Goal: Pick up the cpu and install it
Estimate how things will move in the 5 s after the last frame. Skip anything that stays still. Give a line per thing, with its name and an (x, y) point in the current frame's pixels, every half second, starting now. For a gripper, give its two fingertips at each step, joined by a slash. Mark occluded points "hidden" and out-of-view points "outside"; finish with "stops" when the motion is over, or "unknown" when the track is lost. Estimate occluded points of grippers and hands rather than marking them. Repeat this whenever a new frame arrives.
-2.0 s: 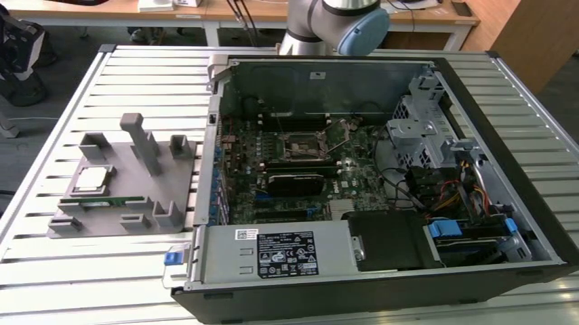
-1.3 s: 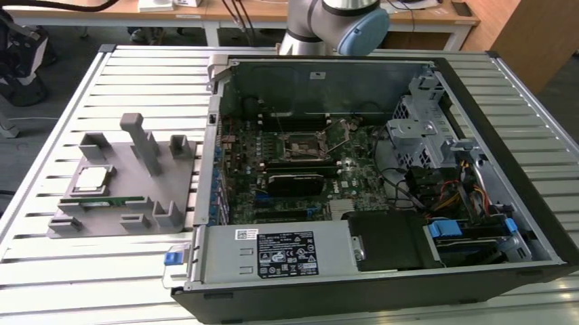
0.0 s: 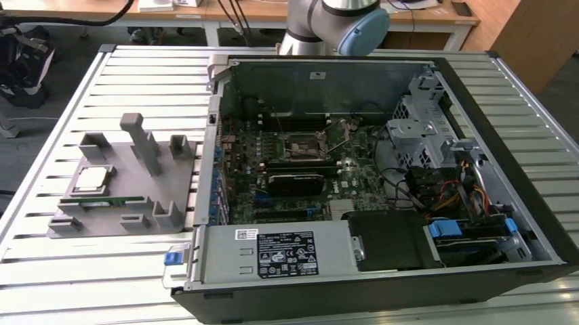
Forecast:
gripper: (44, 110)/(43, 110) (47, 113)/(46, 113) (52, 117)/(45, 117) (62, 121)/(39, 121) (71, 124)/(33, 124) (75, 126)/(32, 126) (77, 130)/(34, 130) (79, 133)/(36, 133) (79, 137)/(36, 138) (80, 139)/(37, 141) (83, 142)/(40, 145)

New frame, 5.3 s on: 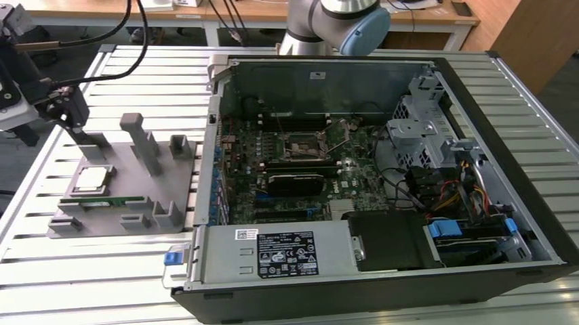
gripper: (84, 145)/(42, 147) (87, 149)/(46, 150) (89, 151)/(48, 153) (91, 154)/(51, 156) (93, 157)/(53, 159) (95, 160)/(56, 161) (97, 162)/(58, 164) (98, 164)/(59, 165) (99, 166)/(61, 168) (101, 169)/(64, 171) (104, 172)/(67, 174)

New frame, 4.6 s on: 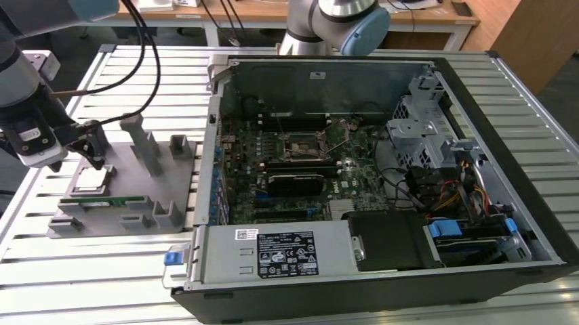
gripper: (102, 170)/(64, 171) (104, 173)/(67, 174) (105, 174)/(69, 176) (106, 175)/(70, 177) (108, 177)/(72, 178) (109, 177)/(74, 178) (110, 179)/(75, 180) (110, 180)/(77, 181) stops

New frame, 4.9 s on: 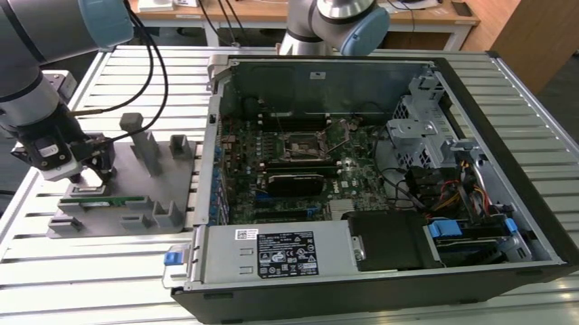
silver square CPU: (91, 179) (91, 179) (91, 179) (91, 179) (90, 177) (88, 175) (86, 173) (84, 170) (83, 168) (81, 166) (78, 164)
gripper: (108, 181)/(81, 182) (109, 180)/(78, 181) (109, 180)/(77, 181) (107, 181)/(80, 182) (105, 181)/(80, 182) (103, 178)/(78, 179) (101, 175)/(76, 176) (99, 173)/(74, 174) (98, 171)/(72, 172) stops

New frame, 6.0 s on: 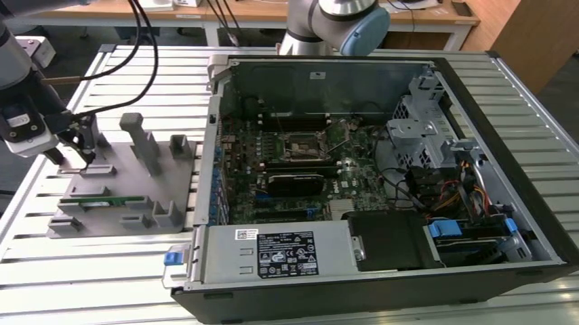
silver square CPU: (74, 159) (72, 157) (71, 155) (69, 154) (68, 152) (66, 150) (65, 148) (63, 146) (62, 144) (60, 142) (58, 140)
gripper: (92, 163)/(65, 164) (91, 161)/(64, 162) (89, 159)/(62, 160) (88, 158)/(61, 158) (87, 156)/(60, 157) (86, 155)/(58, 155) (85, 153)/(57, 153) (84, 151)/(56, 151) (83, 149)/(54, 150) (81, 147)/(53, 147) (80, 145)/(51, 145)

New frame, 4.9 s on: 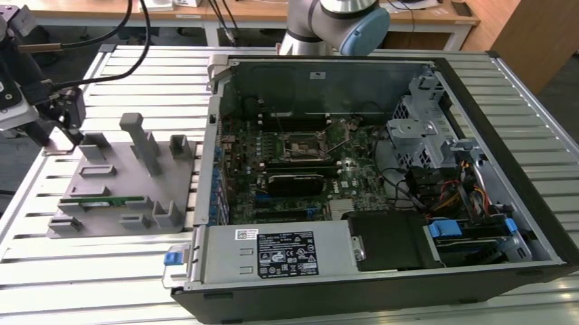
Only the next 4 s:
silver square CPU: (59, 140) (57, 138) (55, 136) (54, 133) (52, 131) (50, 129) (48, 127) (46, 125) (43, 122)
gripper: (80, 145)/(52, 146) (79, 143)/(50, 144) (78, 141)/(48, 141) (76, 139)/(47, 139) (75, 136)/(45, 137) (73, 134)/(43, 134) (72, 132)/(41, 132) (70, 129)/(39, 130) (68, 127)/(38, 127)

